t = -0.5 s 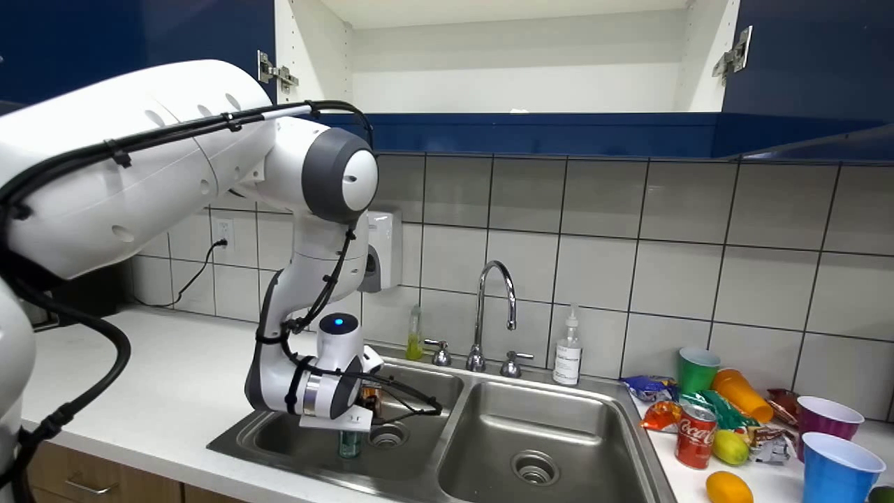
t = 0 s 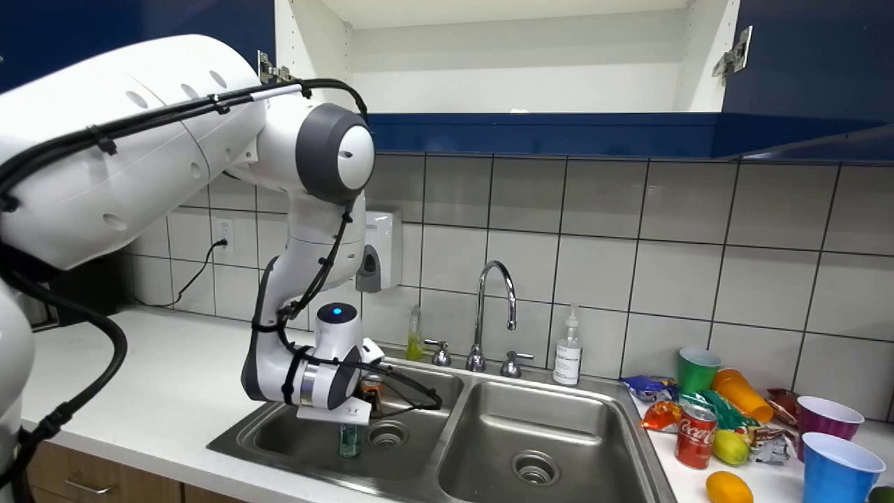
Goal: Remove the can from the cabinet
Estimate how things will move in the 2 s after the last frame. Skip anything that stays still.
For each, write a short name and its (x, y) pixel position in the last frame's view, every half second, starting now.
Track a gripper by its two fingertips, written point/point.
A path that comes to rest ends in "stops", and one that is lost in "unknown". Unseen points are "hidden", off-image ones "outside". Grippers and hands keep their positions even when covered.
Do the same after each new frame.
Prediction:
gripper: (363, 418)/(326, 417) (362, 411)/(324, 409) (348, 425)/(307, 422) (337, 427)/(295, 423) (326, 424)/(283, 418)

